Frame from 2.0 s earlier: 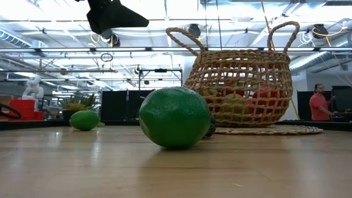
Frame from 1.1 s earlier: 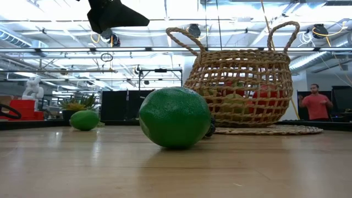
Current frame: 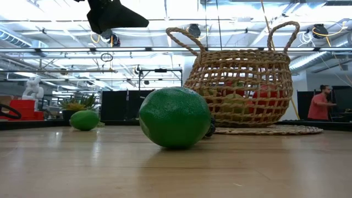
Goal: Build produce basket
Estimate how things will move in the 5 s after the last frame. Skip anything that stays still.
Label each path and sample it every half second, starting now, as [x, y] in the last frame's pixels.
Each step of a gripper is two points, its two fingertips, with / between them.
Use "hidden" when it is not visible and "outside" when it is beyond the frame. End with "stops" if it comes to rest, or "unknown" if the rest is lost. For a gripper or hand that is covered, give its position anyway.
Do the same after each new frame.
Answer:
dark green avocado: hidden hidden hidden hidden hidden hidden hidden [233, 31] [239, 58] [245, 84] [245, 86]
robot's right gripper: outside outside outside outside outside outside outside [226, 32]/[232, 31] [237, 56]/[240, 53] [243, 66]/[246, 62] [241, 63]/[246, 59]

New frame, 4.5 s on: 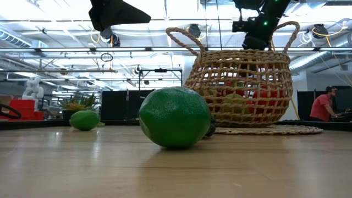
large dark green lime: [175, 118] [175, 118] [175, 118] [175, 118] [175, 118] [175, 118] [188, 117] [202, 117] [201, 116] [207, 116] [212, 116]
robot's left gripper: [151, 18]/outside [151, 18]/outside [154, 10]/outside [188, 27]/outside [180, 59]/[211, 48] [152, 93]/[177, 93] [158, 118]/[185, 122] [177, 114]/[208, 111] [177, 120]/[207, 124] [191, 113]/[224, 113] [194, 115]/[221, 117]
robot's right gripper: [243, 66]/[246, 62] [241, 63]/[246, 59] [242, 6]/[242, 18] outside outside outside stops

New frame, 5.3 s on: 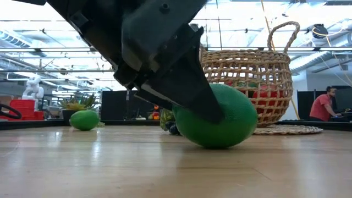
robot's left gripper: [195, 114]/[219, 117] [203, 28]/[218, 7] outside outside outside outside outside outside outside stops

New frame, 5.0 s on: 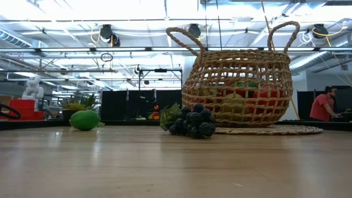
large dark green lime: hidden hidden hidden hidden hidden [204, 5] [213, 15] [222, 45] [215, 73] [208, 97] [208, 97]
robot's left gripper: outside outside outside outside outside [194, 8]/[206, 1] [204, 21]/[215, 17] [213, 43]/[225, 41] [210, 47]/[224, 45] [194, 15]/[205, 7] [151, 29]/[159, 29]

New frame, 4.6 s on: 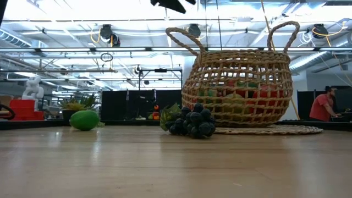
light green lime: [85, 120] [85, 120] [85, 120] [85, 120] [85, 120] [85, 120] [101, 102] [129, 73] [153, 2] hidden hidden
robot's left gripper: [187, 14]/[196, 6] [146, 29]/[154, 30] [114, 59]/[121, 60] [100, 90]/[106, 91] [82, 106]/[94, 111] [82, 119]/[92, 124] [87, 120]/[94, 123] [126, 81]/[130, 80] [157, 8]/[157, 4] outside outside
robot's right gripper: outside outside outside outside outside [267, 0]/[266, 0] [267, 0]/[266, 0] outside outside outside outside

